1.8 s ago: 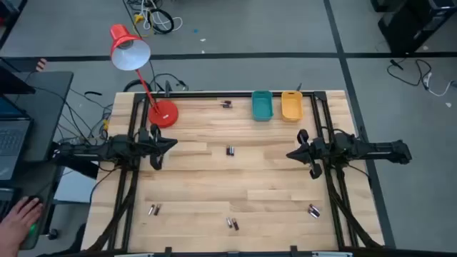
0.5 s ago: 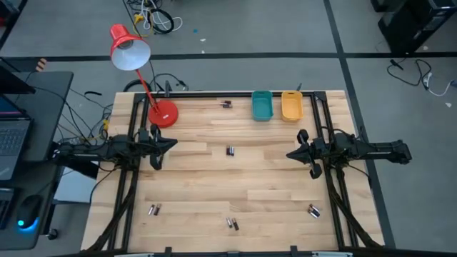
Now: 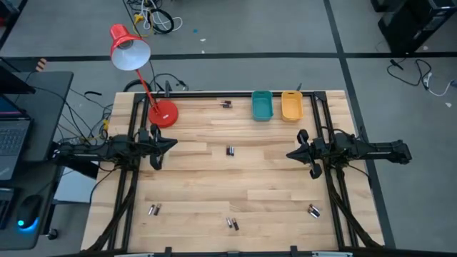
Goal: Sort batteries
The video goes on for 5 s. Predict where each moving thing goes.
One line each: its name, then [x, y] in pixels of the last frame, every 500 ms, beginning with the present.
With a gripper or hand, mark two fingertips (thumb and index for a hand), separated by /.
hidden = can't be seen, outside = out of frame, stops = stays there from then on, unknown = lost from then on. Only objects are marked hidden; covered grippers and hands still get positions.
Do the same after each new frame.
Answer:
hand on the right: outside outside outside outside outside outside [256, 252]/[266, 245] [249, 243]/[260, 234] [244, 235]/[255, 226] [243, 234]/[253, 225] [242, 233]/[252, 225]
robot's left gripper: [178, 142]/[178, 142] [177, 141]/[178, 142] [175, 138]/[175, 139] [179, 137]/[180, 139] [182, 135]/[184, 141] [182, 135]/[185, 141] [185, 129]/[189, 135] [192, 128]/[196, 134] [198, 123]/[202, 130] [197, 120]/[201, 126] [198, 118]/[202, 124]
robot's right gripper: [287, 156]/[287, 156] [287, 154]/[287, 154] [294, 128]/[294, 128] [277, 116]/[278, 115] [256, 108]/[257, 106] [241, 103]/[242, 101] [233, 105]/[235, 101] [233, 108]/[233, 103] stops

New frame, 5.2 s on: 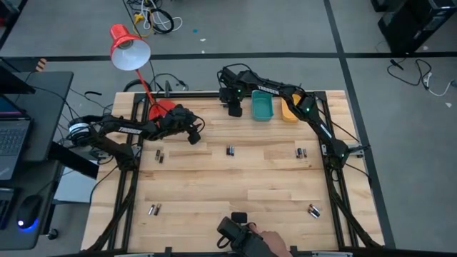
black battery: [227, 106] [227, 106] [227, 106] [227, 106] [227, 106] hidden hidden hidden hidden hidden [261, 104]
hand on the right: [241, 233]/[251, 225] [241, 235]/[251, 226] [241, 235]/[252, 227] [242, 236]/[253, 229] [249, 237]/[259, 229] [263, 237]/[274, 230] [278, 238]/[288, 230] [280, 240]/[292, 231] [279, 240]/[292, 231] [272, 236]/[286, 228] [259, 230]/[273, 221]
robot's right gripper: [230, 108]/[230, 103] [231, 110]/[231, 105] [231, 111]/[232, 107] [231, 110]/[231, 109] [233, 110]/[233, 109] [243, 98]/[244, 97] [261, 95]/[261, 94] [262, 100]/[263, 98] [261, 101]/[263, 97] [262, 99]/[264, 94] [247, 93]/[248, 88]

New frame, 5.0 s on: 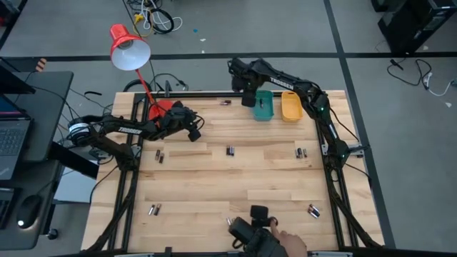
hand on the right: [259, 230]/[273, 221] [241, 226]/[251, 217] [238, 228]/[247, 220] [240, 228]/[250, 221] [241, 227]/[251, 219] [241, 226]/[251, 218] [243, 228]/[254, 220] [245, 229]/[257, 221] [247, 230]/[258, 222] [248, 231]/[259, 223] [263, 232]/[275, 225]
robot's right gripper: [247, 93]/[248, 88] [227, 89]/[227, 86] [223, 96]/[224, 93] [227, 101]/[227, 96] [229, 103]/[229, 99] [229, 104]/[229, 100] [229, 103]/[229, 101] [236, 106]/[236, 104] [236, 106]/[236, 104] [237, 107]/[237, 106] [243, 99]/[243, 98]

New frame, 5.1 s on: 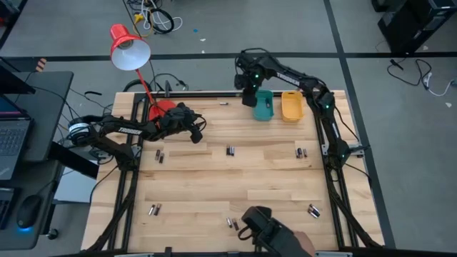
hand on the right: [265, 233]/[277, 225] [287, 238]/[299, 231] outside outside outside outside outside outside outside outside outside
robot's left gripper: [202, 116]/[206, 122] [202, 114]/[206, 120] [203, 117]/[207, 124] [204, 118]/[207, 124] [208, 128]/[210, 135] stops
robot's right gripper: [245, 97]/[245, 96] [260, 98]/[261, 97] [266, 106]/[267, 103] [261, 104]/[263, 100] [242, 116]/[243, 111] [226, 140]/[226, 135] [225, 152]/[226, 145] [226, 157]/[227, 140] [227, 160]/[227, 145] [227, 158]/[228, 147] [227, 155]/[228, 146]

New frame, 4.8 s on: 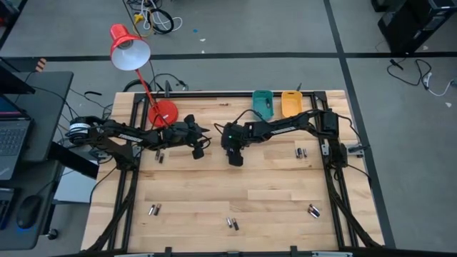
slim silver battery: hidden hidden hidden [246, 151] [252, 151] [259, 151] [265, 151] hidden [249, 149] [244, 149] [238, 149]
slim silver battery: hidden hidden hidden [255, 152] [264, 153] hidden hidden hidden [252, 147] [247, 146] [242, 146]
robot's left gripper: [210, 131]/[212, 138] [210, 131]/[212, 138] [210, 131]/[212, 138] [209, 132]/[211, 139] [208, 133]/[210, 140] [211, 129]/[213, 136] [211, 129]/[213, 136] [211, 129]/[213, 136] [215, 138]/[216, 146] [225, 145]/[225, 152] [227, 144]/[228, 152]
robot's right gripper: [227, 157]/[227, 148] [228, 143]/[229, 134] [251, 113]/[255, 105] [261, 108]/[270, 98] [276, 133]/[284, 124] [278, 153]/[280, 151] [277, 153]/[278, 151] [267, 149]/[269, 148] [260, 144]/[261, 142] [249, 143]/[249, 143] [246, 146]/[246, 146]

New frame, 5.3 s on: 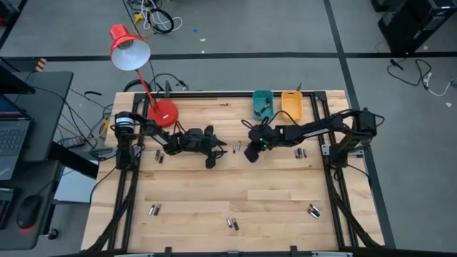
slim silver battery: [297, 153] [297, 153] [297, 153] hidden hidden hidden [286, 158] [285, 158] [286, 158] [290, 156] [292, 156]
robot's left gripper: [227, 144]/[228, 152] [226, 142]/[227, 149] [225, 141]/[227, 148] [225, 141]/[226, 148] [225, 141]/[226, 148] [225, 141]/[226, 148] [225, 141]/[226, 148] [223, 143]/[224, 150] [222, 143]/[224, 150] [204, 146]/[206, 153] [171, 145]/[176, 149]
robot's right gripper: [248, 147]/[248, 146] [281, 151]/[284, 149] [297, 149]/[301, 147] [299, 154]/[302, 152] [299, 156]/[301, 155] [296, 152]/[297, 151] [278, 123]/[279, 122] [265, 105]/[267, 104] [262, 102]/[266, 99] [251, 113]/[254, 110] [238, 121]/[240, 118]

